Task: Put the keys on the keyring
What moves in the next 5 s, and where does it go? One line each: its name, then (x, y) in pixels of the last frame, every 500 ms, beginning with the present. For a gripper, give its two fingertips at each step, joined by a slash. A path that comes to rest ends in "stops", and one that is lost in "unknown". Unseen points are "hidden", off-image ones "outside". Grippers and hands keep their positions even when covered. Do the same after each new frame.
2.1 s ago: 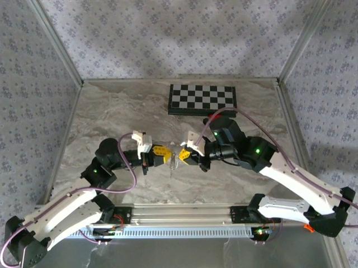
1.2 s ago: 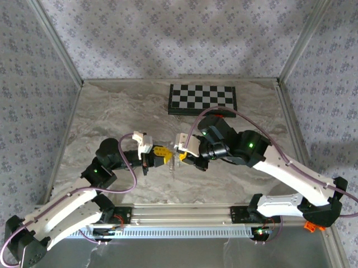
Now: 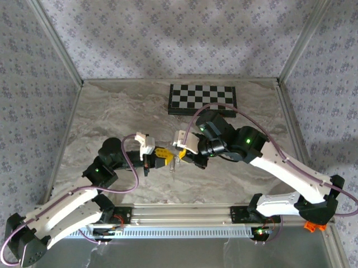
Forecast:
large metal keyring: (173, 166) (173, 166) (175, 167) (176, 167) (172, 163) (167, 159) (164, 158) (163, 158) (164, 157) stops
small metal key: (179, 161) (180, 161) (180, 161) (178, 161) (185, 168) (193, 175) (195, 178) (191, 179) stops
robot's left gripper: (172, 155)/(173, 155) (173, 155)/(173, 155) (174, 156)/(174, 156) (174, 156)/(174, 156) (169, 150)/(169, 150) (162, 147)/(162, 148) stops
robot's right gripper: (181, 156)/(181, 156) (180, 156)/(180, 155) (180, 156)/(180, 156) (179, 157)/(179, 156) (189, 158)/(190, 157) (196, 171)/(197, 170) (197, 173)/(198, 173) (194, 171)/(194, 171) (192, 171)/(195, 169) stops

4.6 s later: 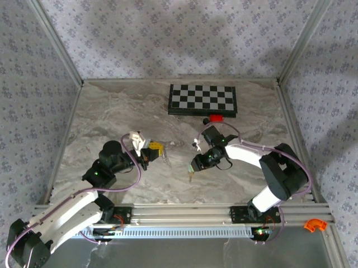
large metal keyring: (166, 156) (166, 156) (166, 156) (166, 157) (165, 157) (167, 161) (169, 162) (171, 162) (172, 163) (172, 163) (174, 165)
small metal key: (190, 179) (190, 179) (190, 179) (190, 178) (189, 178) (184, 168) (179, 162) (176, 159) stops
robot's left gripper: (162, 146)/(162, 146) (162, 146)/(163, 146) (162, 146)/(162, 146) (162, 146)/(162, 146) (161, 146)/(162, 146) (163, 147)/(163, 147) (170, 153)/(170, 154) stops
robot's right gripper: (193, 169)/(198, 167) (192, 169)/(195, 168) (191, 171)/(194, 170) (191, 172)/(193, 171) (192, 171)/(193, 171) (187, 161)/(187, 161) (177, 150)/(177, 149) (177, 153)/(177, 153) stops

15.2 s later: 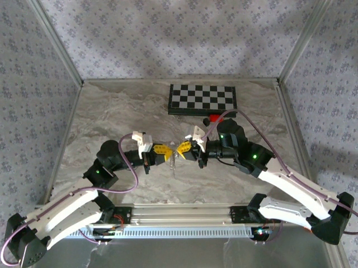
robot's right gripper: (178, 151)/(178, 150) (178, 151)/(178, 150) (177, 151)/(177, 150) (176, 151)/(176, 150) (175, 152)/(175, 152) (176, 154)/(176, 153) (177, 156)/(177, 156) (178, 157)/(178, 157) (178, 155)/(178, 154) (179, 159)/(180, 153) (183, 152)/(186, 142)

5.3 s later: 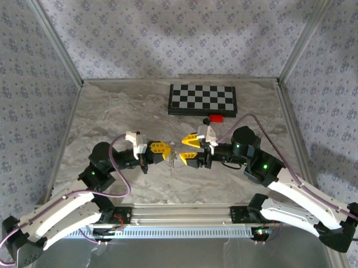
large metal keyring: (171, 161) (173, 157) (172, 161) (173, 164) (173, 165) (174, 168) (179, 169) (181, 172) (181, 176) (182, 176) (178, 172)
small metal key: (173, 157) (173, 155) (172, 158) (173, 162) (173, 165) (176, 167) (181, 169) (183, 171) (183, 175) (184, 174) (178, 171)
robot's left gripper: (170, 147)/(170, 147) (170, 142)/(170, 142) (169, 145)/(169, 145) (172, 151)/(172, 152) (172, 153)/(172, 153) (172, 151)/(172, 153) (175, 155)/(177, 162) (175, 158)/(176, 163) (176, 158)/(177, 163) stops
robot's right gripper: (180, 154)/(183, 142) (177, 157)/(180, 143) (177, 159)/(180, 143) (175, 158)/(177, 146) (174, 157)/(175, 151) (174, 156)/(174, 155) (179, 157)/(179, 157) (183, 162)/(183, 162) (181, 165)/(181, 164) (181, 165)/(181, 164) (180, 165)/(180, 160)

